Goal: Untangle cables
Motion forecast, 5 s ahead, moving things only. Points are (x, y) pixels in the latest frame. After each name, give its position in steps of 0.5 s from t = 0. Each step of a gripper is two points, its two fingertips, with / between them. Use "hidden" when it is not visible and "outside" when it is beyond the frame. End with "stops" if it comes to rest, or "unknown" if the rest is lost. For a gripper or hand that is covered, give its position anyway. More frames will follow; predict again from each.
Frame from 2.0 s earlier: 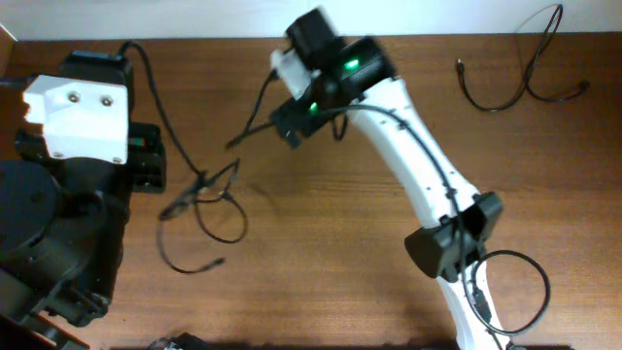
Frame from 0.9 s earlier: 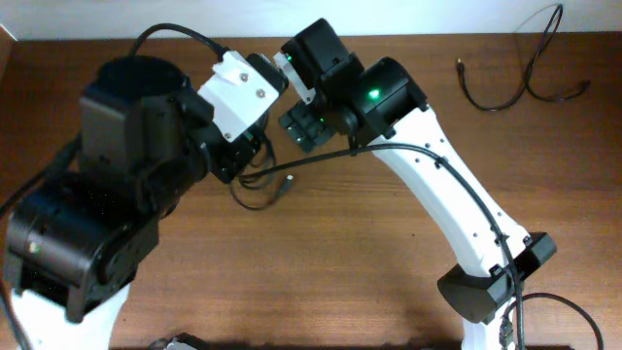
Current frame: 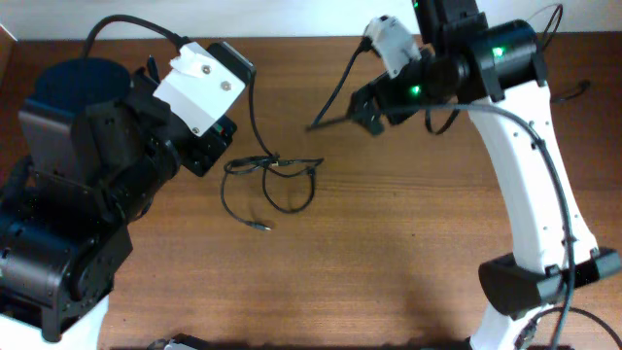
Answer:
black cable with large plug: (264, 157) (261, 160) (248, 171) (227, 184) (256, 161) (237, 137) (222, 129) stops
thin black cable: (259, 185) (261, 188) (249, 196) (223, 207) (246, 183) (251, 160) stops
robot's left gripper: (222, 80)/(222, 80) (216, 76)/(216, 76) (210, 76)/(210, 76) (205, 75)/(205, 75) (217, 67)/(217, 67) (211, 69)/(266, 116) outside/(250, 23) (186, 154)/(236, 169) (171, 173)/(215, 155) (190, 128)/(232, 117) (179, 131)/(223, 118)
robot's right gripper: (349, 118)/(389, 89) (298, 199)/(304, 150) (270, 160)/(287, 110) (240, 188)/(254, 136) (350, 88)/(395, 54) (389, 88)/(439, 53) (391, 101)/(440, 66) (389, 118)/(435, 83) (390, 125)/(435, 91) (391, 127)/(436, 94) (390, 132)/(435, 99)

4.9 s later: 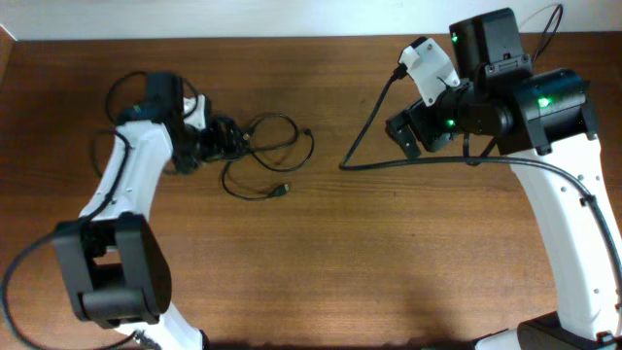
black cable with large plug: (222, 129) (222, 129) (222, 129) (220, 134) (213, 133) (204, 123) (197, 118) (190, 122) (184, 126) (212, 126) (187, 136)
thin black cable: (251, 157) (251, 157) (251, 157) (249, 162) (239, 158) (223, 143) (210, 136) (201, 140) (192, 145) (221, 142) (209, 142)
robot's left gripper: (206, 161)/(245, 148) (170, 144)/(212, 130) (197, 156)/(234, 147) (178, 173)/(213, 160) (202, 136)/(202, 136) (158, 103)/(158, 103) (160, 105)/(160, 105) (151, 110)/(151, 110) (151, 110)/(151, 110) (187, 114)/(187, 114) (130, 121)/(130, 121)
robot's right gripper: (390, 132)/(435, 98) (390, 135)/(435, 101) (391, 135)/(435, 101) (390, 134)/(435, 101) (390, 134)/(435, 101) (325, 153)/(358, 113) (228, 214)/(249, 165) (229, 177)/(256, 123) (229, 167)/(229, 166) (390, 65)/(390, 65) (431, 79)/(453, 72)

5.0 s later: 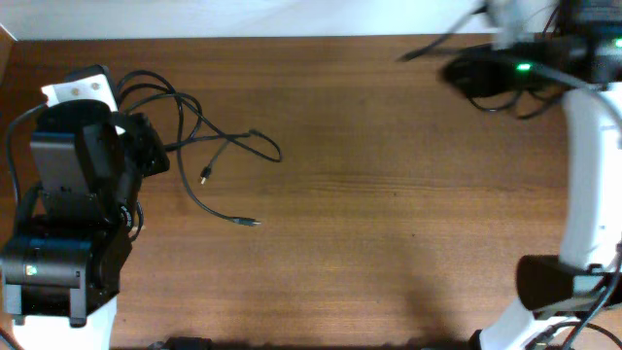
black cable with large plug: (187, 136) (182, 135) (176, 141) (172, 144) (165, 136) (197, 123) (324, 105) (386, 119) (374, 156) stops
thin black cable: (209, 142) (203, 142) (192, 153) (185, 157) (178, 152) (219, 129) (352, 101) (413, 117) (406, 175) stops
robot's left gripper: (130, 121)/(130, 121) (133, 120)/(133, 120) (136, 120)/(136, 120) (136, 119)/(136, 119) (140, 109)/(141, 109) (129, 118)/(129, 118) (68, 133)/(94, 121) (43, 143)/(97, 116) (17, 52)/(83, 22) (72, 131)/(137, 110) (180, 173)/(230, 167)
robot's right gripper: (431, 79)/(453, 72) (258, 139)/(283, 103) (222, 142)/(244, 92) (217, 166)/(236, 116) (201, 182)/(220, 132) (197, 167)/(197, 166) (428, 52)/(428, 51) (344, 102)/(344, 102) outside (494, 118)/(569, 114) (361, 192)/(399, 178)

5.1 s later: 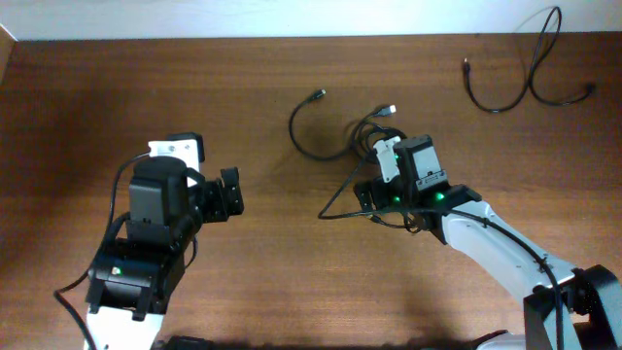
black cable with large plug: (374, 156) (374, 156) (374, 156) (374, 156) (374, 156) (371, 154) (371, 141) (384, 138) (385, 156) stops
thin black cable: (406, 175) (406, 175) (406, 175) (406, 175) (406, 175) (404, 173) (404, 157) (418, 152) (426, 167) stops
robot's left gripper: (185, 177)/(236, 173) (187, 188)/(238, 184) (187, 191)/(238, 187) (186, 194)/(238, 190) (186, 195)/(238, 190) (186, 195)/(238, 191) (186, 190)/(240, 186) (300, 103)/(350, 123) (299, 111)/(349, 129) (297, 118)/(347, 136) (273, 116)/(328, 132)
robot's right gripper: (356, 189)/(394, 172) (372, 169)/(408, 151) (350, 140)/(384, 124) (343, 150)/(372, 135) (344, 155)/(370, 142) (357, 150)/(358, 150) (354, 109)/(354, 109) (374, 93)/(391, 83) (366, 112)/(396, 96) (354, 143)/(378, 132) (355, 144)/(377, 134)

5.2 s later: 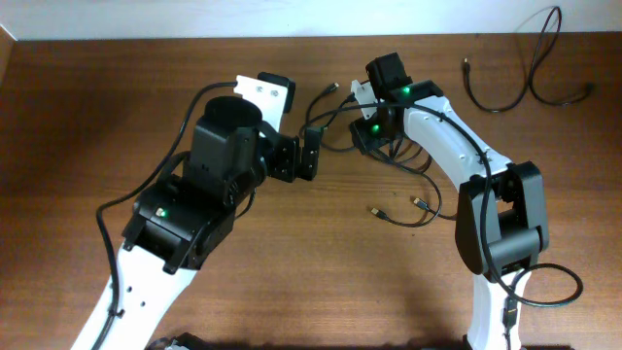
black cable with large plug: (385, 156) (385, 156) (384, 132) (398, 138) (417, 157) (413, 167) (413, 175) (413, 174) (402, 172) (335, 153) (240, 154)
thin black cable: (426, 167) (426, 167) (419, 141) (435, 144) (445, 157) (444, 168) (449, 184) (449, 183) (443, 173) (440, 135) (530, 141)
robot's left gripper: (262, 113)/(318, 128) (217, 115)/(278, 120) (214, 118)/(275, 122) (287, 114)/(339, 128) (390, 118)/(404, 162) (390, 108)/(398, 157) (422, 120)/(423, 160) (409, 115)/(411, 147) (409, 134)/(409, 134) (238, 116)/(238, 116) (119, 130)/(119, 130)
robot's right gripper: (355, 142)/(376, 133) (357, 145)/(371, 139) (367, 140)/(368, 140) (410, 92)/(410, 92) (428, 105)/(428, 105) (439, 124)/(439, 124) (446, 143)/(446, 142) (449, 140)/(449, 140) (451, 140)/(451, 140) (549, 108)/(550, 108) outside

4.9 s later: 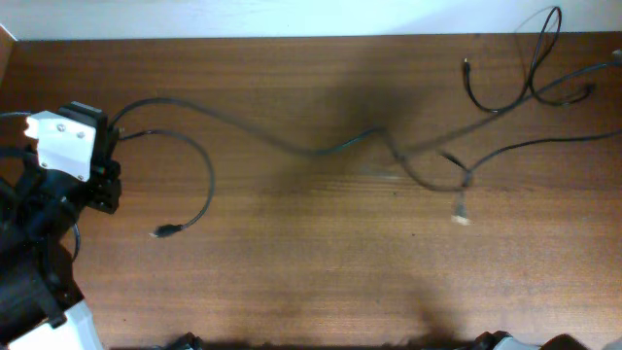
black cable with large plug: (243, 152) (228, 164) (238, 173) (325, 185) (328, 210) (328, 210) (327, 212) (322, 216) (317, 221) (305, 231) (296, 236)
thin black cable: (530, 136) (530, 160) (530, 171) stops
robot's left gripper: (121, 131)/(121, 131) (126, 129)/(126, 129) (156, 129)/(156, 129) (315, 135)/(315, 135) (251, 87)/(308, 122) (46, 126)/(147, 123) (54, 129)/(151, 127) (56, 132)/(152, 131) stops
robot's right gripper: outside outside (536, 91)/(536, 91) (543, 92)/(543, 92) (464, 94)/(465, 94) (332, 176)/(360, 157) (301, 237)/(319, 217) (337, 195)/(367, 175) (311, 267)/(333, 240) (273, 301)/(296, 263) (263, 301)/(280, 269)

